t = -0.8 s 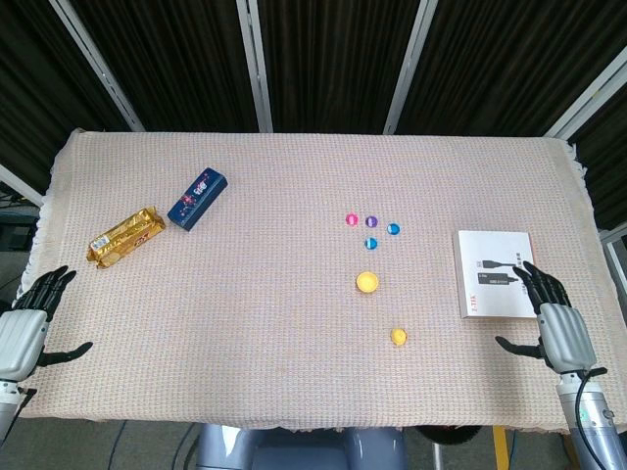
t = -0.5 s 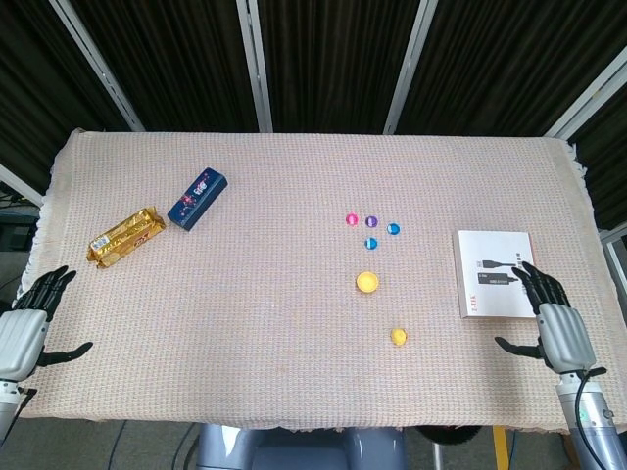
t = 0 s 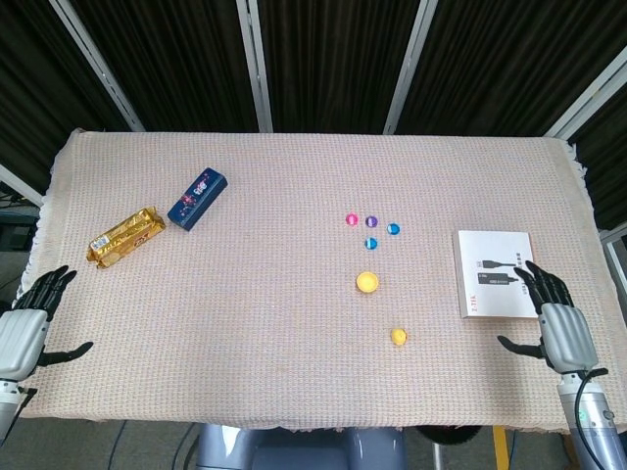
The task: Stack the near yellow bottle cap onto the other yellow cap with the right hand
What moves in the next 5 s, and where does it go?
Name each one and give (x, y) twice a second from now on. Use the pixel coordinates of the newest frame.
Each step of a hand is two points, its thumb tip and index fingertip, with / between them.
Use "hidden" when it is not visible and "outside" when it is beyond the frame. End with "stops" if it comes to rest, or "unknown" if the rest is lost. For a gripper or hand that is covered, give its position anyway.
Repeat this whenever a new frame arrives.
right robot hand: (498, 337)/(514, 267) (488, 333)/(498, 271) (458, 329)/(463, 277) (417, 332)/(421, 290) (407, 343)/(410, 305) (399, 350)/(401, 315) (392, 352)/(394, 323) (390, 350)/(390, 326) (391, 347)/(391, 328) (392, 346)/(392, 325) (395, 344)/(394, 323)

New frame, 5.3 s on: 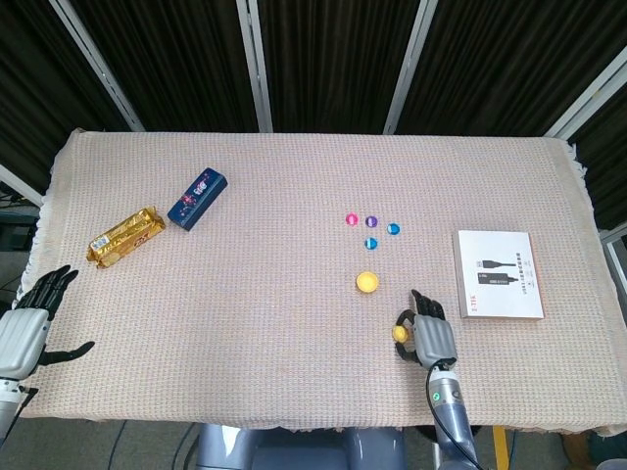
small yellow bottle cap: (400, 334) (401, 331) (398, 303) (373, 286) (353, 281) (349, 283) (352, 282) (361, 281) (364, 279) stops
right robot hand: (398, 343)/(398, 325) (399, 341)/(398, 323) (396, 313)/(395, 295) (372, 296)/(370, 278) (353, 290)/(351, 273) (349, 293)/(346, 276) (353, 291)/(350, 275) (362, 291)/(360, 273) (367, 288)/(366, 270) stops

